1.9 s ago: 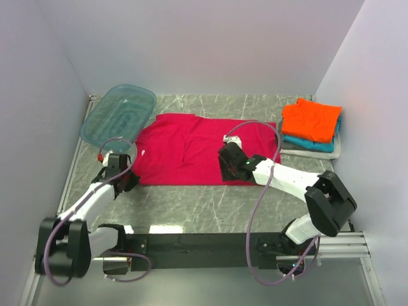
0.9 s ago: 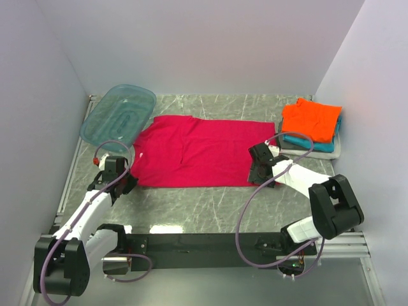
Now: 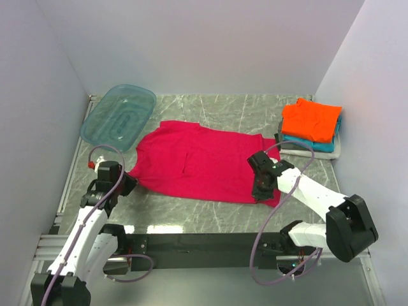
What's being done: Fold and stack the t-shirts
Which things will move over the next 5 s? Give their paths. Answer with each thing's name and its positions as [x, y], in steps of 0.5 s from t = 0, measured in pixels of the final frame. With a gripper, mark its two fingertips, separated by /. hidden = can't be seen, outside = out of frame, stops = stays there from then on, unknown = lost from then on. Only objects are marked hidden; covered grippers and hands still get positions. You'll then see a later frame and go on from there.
red t-shirt: [206, 164] [206, 173] stops
robot's left gripper: [137, 180]/[137, 180] [136, 181]/[136, 181] [124, 187]/[133, 173] [146, 142]/[158, 135] [176, 116]/[188, 113] [172, 126]/[184, 124] [176, 131]/[181, 130] [177, 132]/[177, 132] [175, 148]/[180, 148] [170, 116]/[183, 113] [165, 133]/[177, 130]
robot's right gripper: [256, 200]/[256, 200] [254, 212]/[254, 212] [244, 206]/[260, 208] [217, 165]/[232, 164] [204, 139]/[217, 138] [206, 144]/[217, 144] [208, 146]/[219, 146] [213, 146]/[225, 146] [215, 148]/[227, 149] [218, 149]/[230, 149] [220, 153]/[232, 153]

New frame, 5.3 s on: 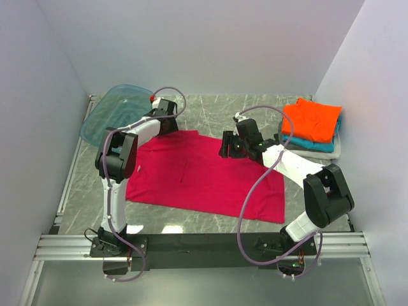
robot's left gripper: [160, 133]/[172, 129] [156, 128]/[168, 124] [155, 131]/[166, 127] [162, 131]/[162, 131] [167, 134]/[167, 134] [173, 166]/[175, 166] [175, 144]/[186, 143] [176, 146]/[186, 146] [182, 150]/[185, 150] [181, 140]/[181, 140] [183, 151]/[183, 151]
robot's right gripper: [219, 153]/[231, 153] [218, 154]/[230, 154] [218, 154]/[230, 155] [219, 155]/[230, 155] [219, 155]/[230, 155] [220, 158]/[231, 159] [221, 160]/[232, 160] [226, 161]/[238, 161] [228, 163]/[240, 163] [229, 163]/[242, 163] [235, 161]/[247, 162]

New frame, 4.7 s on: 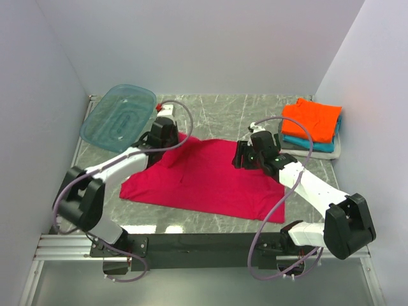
robot's left gripper: [178, 137]/[179, 137] [184, 170]/[187, 171] [185, 165]/[198, 167] [186, 166]/[193, 167] [179, 154]/[179, 154] [178, 145]/[178, 145] [171, 138]/[171, 138] [170, 138]/[170, 138] [164, 124]/[164, 124] [157, 130]/[157, 130] [158, 154]/[158, 154]
robot's right gripper: [232, 162]/[245, 162] [235, 161]/[248, 161] [240, 159]/[253, 161] [252, 157]/[264, 160] [269, 149]/[281, 154] [272, 148]/[283, 154] [274, 150]/[283, 155] [274, 152]/[281, 156] [277, 153]/[277, 153] [277, 155]/[277, 155] [280, 165]/[280, 165]

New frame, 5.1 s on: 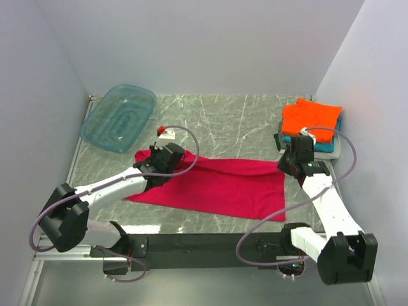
robot's left gripper: [157, 155]/[157, 155] [156, 168]/[156, 168] [154, 176]/[159, 175] [154, 172]/[168, 170] [195, 162]/[208, 164] [212, 168]/[224, 172] [217, 177]/[221, 179] [214, 183]/[215, 184] [215, 193]/[216, 193] [209, 194]/[215, 197] [204, 183]/[213, 186]
robot's right gripper: [280, 166]/[280, 166] [281, 174]/[281, 174] [277, 172]/[290, 179] [271, 168]/[284, 174] [270, 175]/[283, 182] [272, 180]/[284, 187] [279, 184]/[279, 184] [279, 182]/[279, 182] [272, 182]/[281, 186] [264, 170]/[274, 174] [247, 179]/[257, 181]

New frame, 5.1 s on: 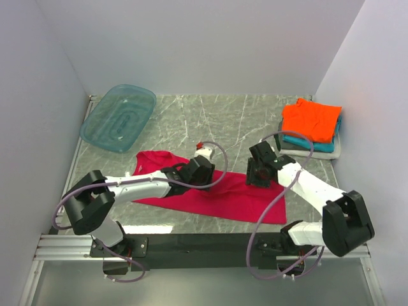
red t-shirt: [207, 189] [207, 190] [207, 190] [207, 190] [213, 192] [219, 196] stops
robot's left gripper: [202, 179]/[212, 182] [189, 172]/[199, 173] [197, 172]/[206, 173] [189, 177]/[198, 177] [196, 185]/[206, 184] [201, 181]/[212, 181] [154, 177]/[165, 171] [154, 181]/[164, 175] [154, 176]/[162, 171] [156, 173]/[156, 173] [155, 174]/[155, 174]
robot's right gripper: [246, 184]/[256, 186] [247, 191]/[257, 193] [247, 188]/[257, 193] [252, 183]/[262, 190] [261, 176]/[272, 182] [273, 174]/[284, 179] [239, 168]/[251, 169] [205, 191]/[216, 190] [179, 204]/[189, 200] [178, 210]/[189, 206] [179, 212]/[187, 209]

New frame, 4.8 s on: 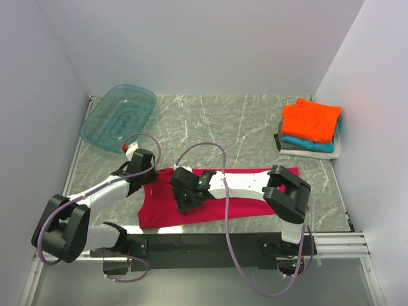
robot's left gripper: [155, 174]/[155, 174] [153, 171]/[153, 171] [144, 162]/[148, 161] [148, 173]/[155, 170] [146, 176]/[153, 172] [143, 176]/[152, 171] [143, 176]/[152, 171] [142, 175]/[151, 170] [141, 176]/[151, 170] [140, 176]/[150, 170] [137, 176]/[145, 171]
robot's right gripper: [178, 212]/[189, 209] [184, 210]/[184, 210] [196, 205]/[196, 205] [201, 209]/[201, 209] [193, 203]/[199, 200] [168, 206]/[174, 202] [162, 209]/[168, 205] [166, 204]/[166, 204] [164, 206]/[164, 206] [160, 217]/[162, 216] [196, 176]/[205, 174]

